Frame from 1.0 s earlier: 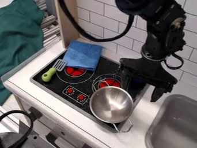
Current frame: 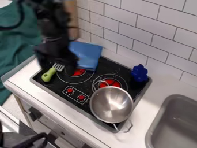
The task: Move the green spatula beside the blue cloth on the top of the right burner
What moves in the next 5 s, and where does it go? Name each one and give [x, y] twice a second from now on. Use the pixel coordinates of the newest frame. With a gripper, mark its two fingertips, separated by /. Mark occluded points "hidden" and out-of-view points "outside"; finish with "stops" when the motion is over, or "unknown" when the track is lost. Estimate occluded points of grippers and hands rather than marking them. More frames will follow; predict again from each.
green-handled spatula: [54, 70] [52, 70] [50, 69] [48, 68] [57, 71] [68, 75] [101, 66] [122, 64] [124, 68] [124, 73] [124, 73]
black robot gripper: [43, 68]/[69, 75] [45, 66]/[67, 72] [48, 63]/[64, 69] [51, 61]/[61, 66] [60, 62]/[71, 67] [71, 64]/[84, 69] [102, 56]/[115, 63] [122, 56]/[134, 63] [121, 57]/[136, 65] [123, 51]/[142, 60] [128, 52]/[150, 63]

